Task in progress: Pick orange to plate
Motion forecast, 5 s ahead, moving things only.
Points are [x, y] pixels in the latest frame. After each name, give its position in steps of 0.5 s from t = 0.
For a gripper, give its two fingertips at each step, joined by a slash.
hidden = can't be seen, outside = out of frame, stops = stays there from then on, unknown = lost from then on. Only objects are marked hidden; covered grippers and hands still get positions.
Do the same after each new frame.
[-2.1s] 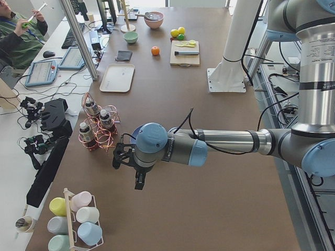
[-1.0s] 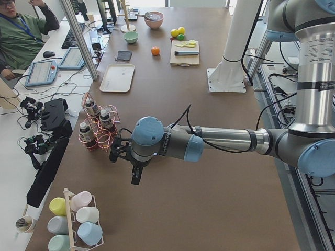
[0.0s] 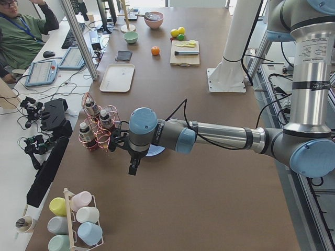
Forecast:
robot's left gripper: [133, 171]/[139, 152] [135, 174]/[140, 155] [135, 175]/[140, 156] [136, 176]/[141, 157] [136, 176]/[141, 156] [135, 175]/[140, 156] [133, 177]/[138, 158] [133, 166]/[139, 149] [141, 159]/[145, 143] [145, 163]/[148, 148] [144, 160]/[147, 148]
robot's right gripper: [161, 2]/outside [165, 3]/outside [165, 3]/outside [165, 3]/outside [165, 2]/outside [164, 2]/outside [163, 2]/outside [158, 7]/[158, 4] [155, 14]/[155, 10] [153, 20]/[154, 17] [153, 21]/[154, 18]

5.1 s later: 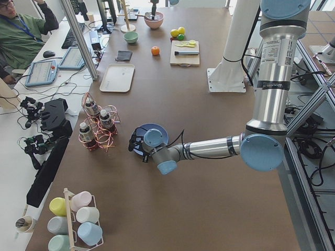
blue plate: [150, 140] [150, 130] [149, 118] [147, 105] [150, 94] [159, 85] [169, 76] stops
robot's left gripper: [144, 159]/[147, 148] [147, 146]/[147, 146] [144, 130]/[144, 130] [145, 116]/[145, 116] [151, 98]/[151, 97] [164, 86]/[164, 86] [172, 86]/[172, 85] [173, 86]/[172, 85] [173, 87]/[171, 77] stops
robot's right gripper: [153, 21]/[154, 18] [153, 21]/[154, 18] [153, 21]/[154, 18] [153, 26]/[154, 22] [153, 37]/[155, 33] [153, 43]/[155, 38] [154, 45]/[156, 41] [154, 47]/[156, 42] [154, 51]/[156, 45] [154, 53]/[156, 47] [154, 54]/[156, 48]

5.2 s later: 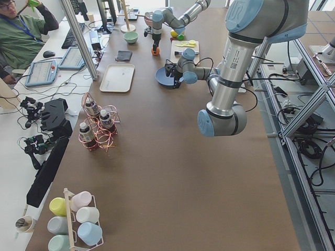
orange: [155, 51] [154, 48] [155, 48] [161, 54] [164, 58] hidden hidden hidden hidden hidden [170, 74]
robot's left gripper: [173, 89]/[171, 78] [172, 89]/[171, 78] [167, 89]/[167, 79] [157, 96]/[158, 85] [150, 100]/[151, 89] [150, 105]/[151, 94] [150, 107]/[151, 96] [150, 108]/[151, 96] [153, 111]/[154, 99] [148, 137]/[152, 124] [135, 167]/[143, 153]
robot's right gripper: [154, 54]/[157, 49] [153, 53]/[155, 48] [154, 50]/[156, 45] [160, 58]/[162, 53] [168, 67]/[169, 61] [170, 73]/[171, 67] [169, 78]/[170, 73] [169, 78]/[170, 72] [171, 64]/[172, 57] [165, 45]/[165, 38] [160, 26]/[159, 20]

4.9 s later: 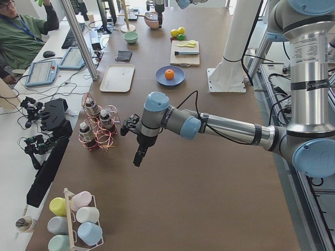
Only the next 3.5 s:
robot's left gripper: [137, 165]/[144, 151] [134, 173]/[141, 155] [136, 175]/[143, 157] [143, 189]/[148, 170] [151, 200]/[155, 179] [152, 201]/[155, 180] [150, 193]/[154, 173] [149, 189]/[154, 169]
robot's right gripper: [160, 29]/[159, 22] [159, 7]/[157, 1] outside [169, 2]/outside [169, 3]/outside [168, 3]/outside stops

